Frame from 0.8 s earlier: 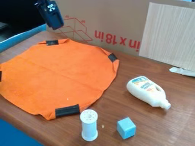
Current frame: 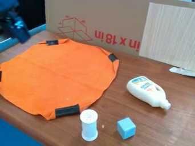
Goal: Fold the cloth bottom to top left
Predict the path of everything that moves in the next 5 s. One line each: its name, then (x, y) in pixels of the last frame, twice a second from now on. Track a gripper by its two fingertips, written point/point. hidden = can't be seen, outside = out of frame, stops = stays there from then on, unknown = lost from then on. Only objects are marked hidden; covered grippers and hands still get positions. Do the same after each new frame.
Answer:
orange cloth with black tape: (58, 77) (58, 77) (58, 77) (58, 77) (59, 77) (60, 77) (61, 77) (70, 76) (78, 74) (85, 69) (85, 70)
black robot gripper: (23, 43)/(29, 39) (15, 54)/(20, 50) (8, 65)/(12, 60) (1, 76)/(3, 70) (5, 76)/(7, 71) (11, 73)/(13, 70) (17, 70)/(20, 68) (49, 60)/(53, 59) (77, 52)/(82, 51) (95, 48)/(102, 47) (101, 48)/(117, 45)

